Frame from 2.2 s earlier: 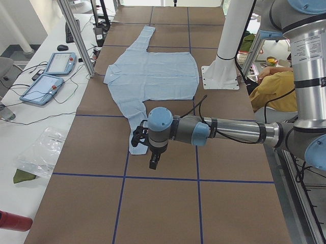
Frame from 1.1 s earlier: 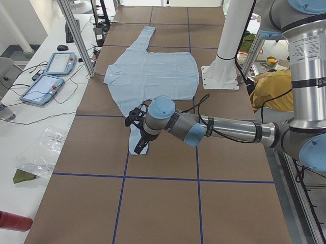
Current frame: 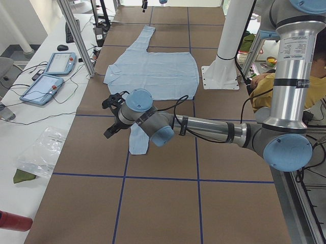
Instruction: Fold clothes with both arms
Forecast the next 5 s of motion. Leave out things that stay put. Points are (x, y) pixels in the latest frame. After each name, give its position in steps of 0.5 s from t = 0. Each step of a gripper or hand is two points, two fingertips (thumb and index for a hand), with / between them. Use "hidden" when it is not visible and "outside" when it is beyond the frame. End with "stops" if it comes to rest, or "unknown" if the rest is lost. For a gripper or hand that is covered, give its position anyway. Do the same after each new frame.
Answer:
robot's right gripper: (144, 13)/(143, 9) (145, 20)/(144, 17) (146, 25)/(145, 21) (147, 27)/(147, 24) (147, 28)/(146, 25) (147, 28)/(146, 27) (145, 27)/(145, 26) (139, 23)/(139, 23) (132, 33)/(132, 33) (129, 43)/(129, 43) (127, 49)/(127, 49)

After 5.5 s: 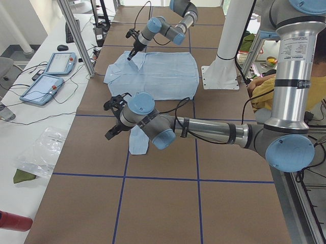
robot's left gripper: (110, 136)/(125, 126) (111, 138)/(125, 127) (113, 140)/(127, 130) (122, 144)/(133, 134) (133, 148)/(141, 136) (140, 151)/(146, 140) (143, 153)/(147, 145) (142, 154)/(146, 146) (143, 153)/(146, 146) (145, 151)/(146, 147) (145, 142)/(145, 142)
robot's right gripper: (128, 60)/(129, 59) (127, 67)/(131, 62) (125, 58)/(131, 53) (135, 33)/(137, 27) (141, 19)/(141, 14) (143, 16)/(143, 13) stops

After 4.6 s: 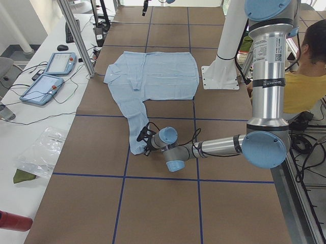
light blue shirt: (149, 84) (150, 82) (150, 80) (151, 78) stops
robot's left gripper: (145, 148)/(146, 148) (144, 136)/(144, 136) (137, 106)/(137, 106) (130, 72)/(130, 72) (135, 56)/(135, 56) (142, 55)/(143, 53) (145, 57)/(147, 48) (150, 62)/(154, 53) (163, 75)/(167, 66) (177, 93)/(179, 83) (183, 100)/(185, 90)
robot's right gripper: (143, 16)/(144, 13) (143, 16)/(144, 13) (143, 16)/(144, 13) (143, 16)/(144, 13) (143, 16)/(143, 13) (143, 16)/(144, 13) (143, 16)/(144, 13) (146, 20)/(148, 17) (164, 31)/(166, 28) (177, 38)/(179, 35) (178, 39)/(180, 35)

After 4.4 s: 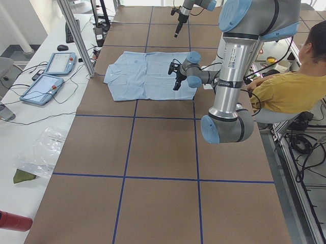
robot's left gripper: (174, 89)/(176, 80) (182, 100)/(184, 90) (189, 99)/(189, 91) (191, 99)/(191, 93) (190, 99)/(191, 94) (190, 96)/(190, 95) (190, 93)/(190, 93) (190, 91)/(190, 91) stops
robot's right gripper: (175, 37)/(177, 34) (178, 39)/(180, 35) (178, 40)/(180, 35) (178, 40)/(180, 36) (178, 40)/(180, 36) (178, 40)/(180, 36) (179, 41)/(181, 37) (180, 44)/(181, 41) (182, 48)/(183, 45) (185, 50)/(185, 48) (186, 54)/(186, 51)

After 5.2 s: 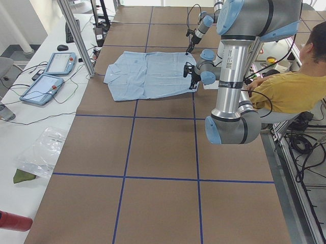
light blue shirt: (152, 75) (152, 75) (152, 75) (158, 72) (164, 69) (161, 71) (158, 72) (154, 73) stops
robot's left gripper: (190, 89)/(190, 89) (190, 89)/(190, 89) (190, 89)/(190, 89) (196, 77)/(196, 77) (207, 63)/(207, 63) (189, 67)/(189, 67) (164, 65)/(164, 65) (147, 72)/(147, 72) (139, 85)/(139, 85) (136, 88)/(136, 88) (135, 88)/(135, 88)
robot's right gripper: (186, 55)/(186, 53) (187, 55)/(187, 53) (188, 54)/(188, 54) (195, 44)/(195, 44) (202, 31)/(202, 31) (191, 29)/(191, 29) (170, 33)/(170, 33) (156, 33)/(156, 33) (149, 43)/(149, 43) (147, 44)/(147, 44) (146, 44)/(146, 44)

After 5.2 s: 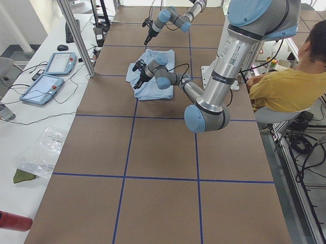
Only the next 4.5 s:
light blue shirt: (152, 75) (152, 75) (152, 75) (152, 75) (152, 75) (152, 75) (152, 75) (152, 75) (147, 79) (144, 82)
person's hand: (271, 75)/(276, 73) (268, 75)/(273, 73) (265, 76)/(270, 74) (263, 76)/(267, 74) (261, 77)/(265, 75) outside outside outside outside outside
robot's left gripper: (135, 88)/(136, 86) (141, 89)/(147, 81) (157, 94)/(161, 84) (164, 97)/(167, 88) (165, 98)/(168, 90) (168, 98)/(170, 92) (173, 95)/(173, 95) (168, 96)/(168, 96) (143, 100)/(143, 100) (111, 97)/(111, 97)

